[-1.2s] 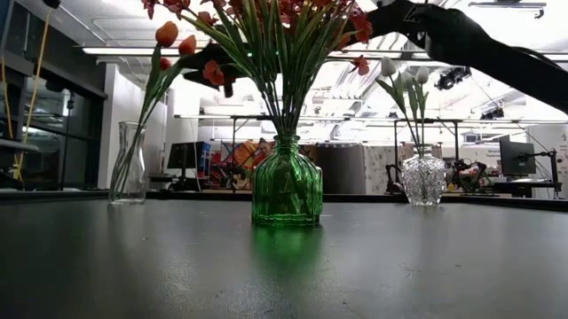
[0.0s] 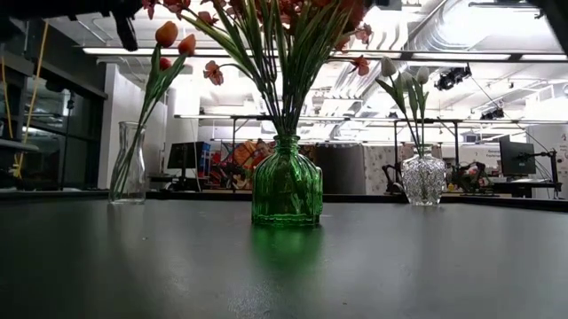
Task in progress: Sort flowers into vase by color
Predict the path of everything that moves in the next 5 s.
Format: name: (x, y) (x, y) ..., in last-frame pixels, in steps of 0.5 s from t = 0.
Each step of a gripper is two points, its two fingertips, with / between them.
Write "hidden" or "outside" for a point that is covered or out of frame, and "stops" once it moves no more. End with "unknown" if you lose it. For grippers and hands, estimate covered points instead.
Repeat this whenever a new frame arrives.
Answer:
bunch of red flowers with long green leaves: (282, 60) (290, 59) (298, 59) stops
left gripper: outside outside (136, 9)/(138, 15) (137, 13)/(140, 19) (139, 18)/(142, 25) (140, 22)/(143, 30) stops

